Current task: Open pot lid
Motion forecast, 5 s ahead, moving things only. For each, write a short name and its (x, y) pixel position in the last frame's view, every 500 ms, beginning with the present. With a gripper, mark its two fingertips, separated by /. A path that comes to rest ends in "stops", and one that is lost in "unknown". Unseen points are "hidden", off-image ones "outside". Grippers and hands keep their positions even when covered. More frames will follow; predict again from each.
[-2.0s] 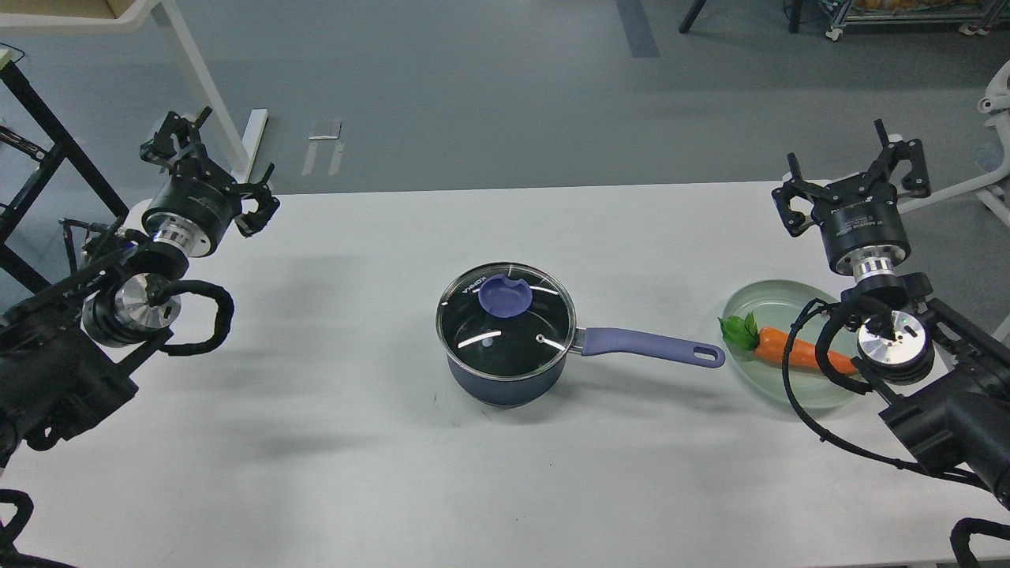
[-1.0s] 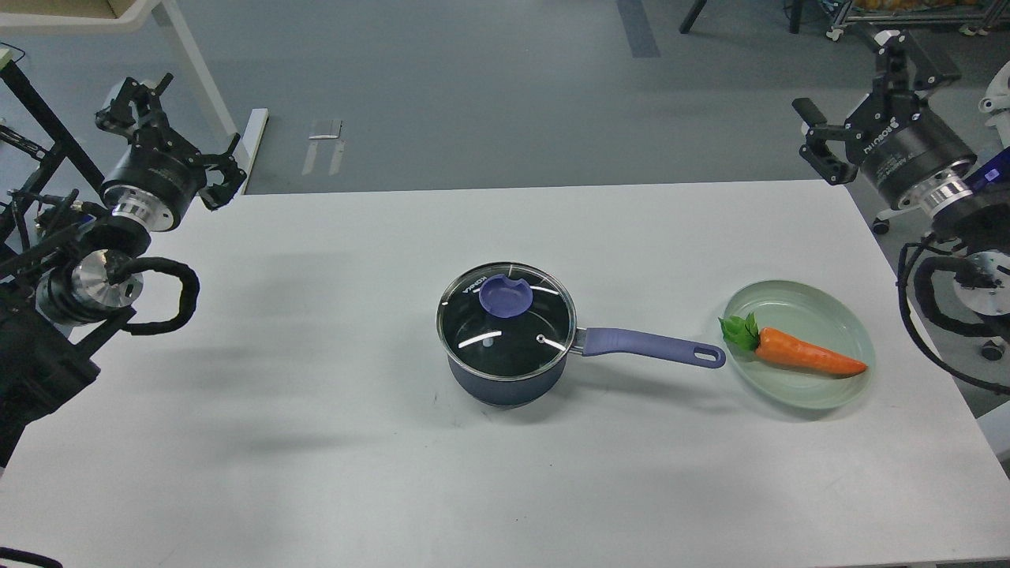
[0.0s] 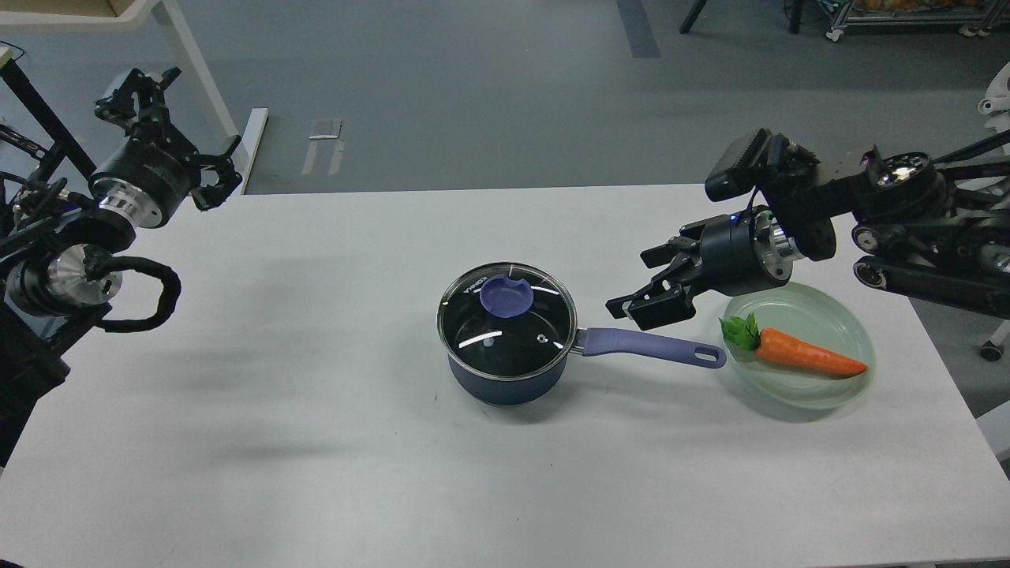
glass lid with blue knob: (505, 320) (505, 320) (505, 320) (505, 320) (505, 320) (507, 319) (511, 310) (518, 303) stops
blue saucepan: (526, 336) (526, 336) (526, 336) (526, 336) (526, 336) (527, 335) (531, 328) (538, 322) stops
robot's left gripper: (176, 71)/(234, 132) (167, 68)/(225, 129) (194, 59)/(247, 124) (213, 48)/(263, 115) (243, 23)/(286, 96) (273, 22)/(303, 97) (402, 47)/(391, 107) (519, 215)/(473, 197) (515, 295)/(475, 255) (525, 289)/(485, 248) (535, 295)/(499, 258)
robot's right gripper: (618, 298)/(653, 258) (624, 355)/(639, 296) (626, 376)/(639, 332) (634, 379)/(644, 339) (650, 372)/(658, 342) (652, 357)/(657, 336) (658, 352)/(662, 339) (661, 350)/(665, 337) (670, 347)/(674, 334) (665, 349)/(669, 336) (661, 346)/(665, 333)

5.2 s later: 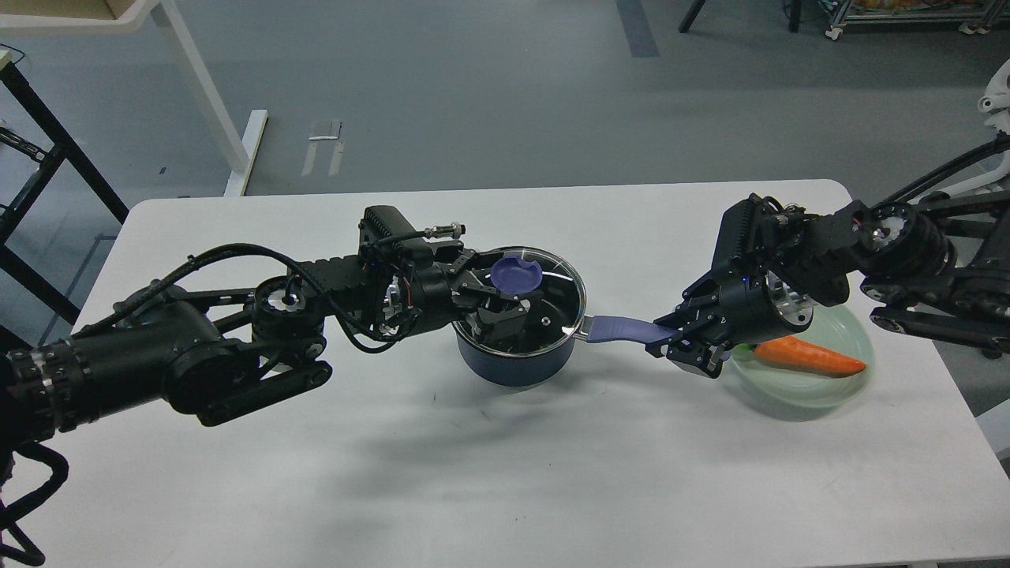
glass lid with blue knob: (519, 301) (512, 306) (495, 296) (399, 275) (260, 298) (239, 328) (243, 324) (247, 322) (254, 333) (263, 343) (268, 346)
robot's left gripper: (539, 295)/(503, 257) (538, 294)/(503, 258) (534, 284)/(513, 262) (414, 215)/(389, 199) (260, 274)/(233, 263) (255, 304)/(225, 290) (266, 307)/(216, 283) (269, 302)/(217, 279) (273, 305)/(232, 287) (282, 325)/(238, 303) (281, 297)/(229, 279)
robot's right gripper: (658, 347)/(662, 334) (652, 350)/(656, 337) (652, 350)/(656, 336) (653, 349)/(657, 335) (650, 348)/(654, 334) (650, 349)/(654, 335) (648, 356)/(658, 320) (630, 324)/(652, 267) (648, 178)/(689, 141) (688, 125)/(733, 106) (735, 59)/(776, 67)

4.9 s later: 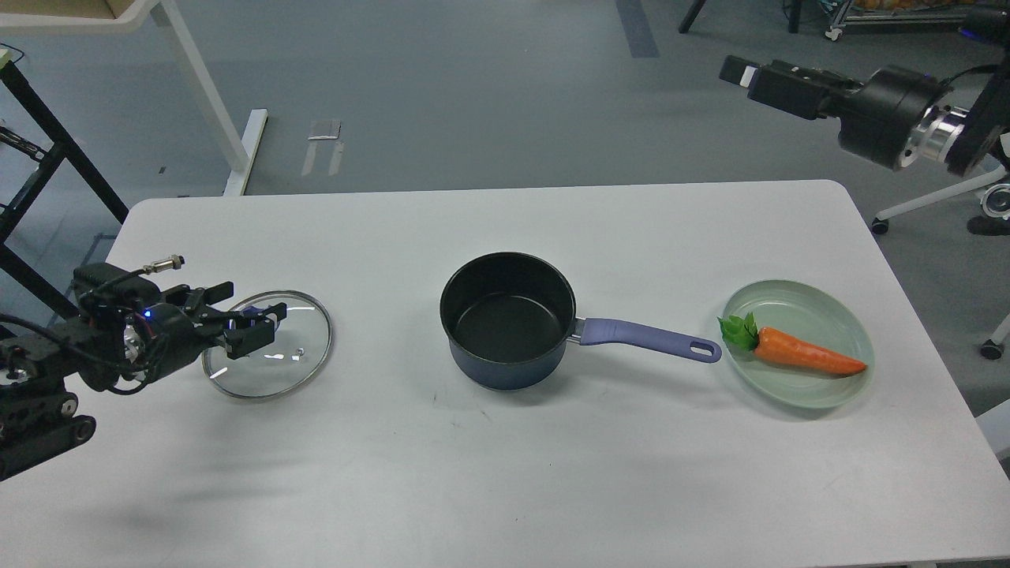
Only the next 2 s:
robot's left gripper: (286, 313)/(236, 290) (214, 158)/(175, 188) (213, 89)/(231, 152) (248, 76)/(300, 131) unknown
robot's right gripper: (725, 71)/(767, 73) outside/(818, 52) (857, 17)/(816, 84) (800, 45)/(738, 98) unknown

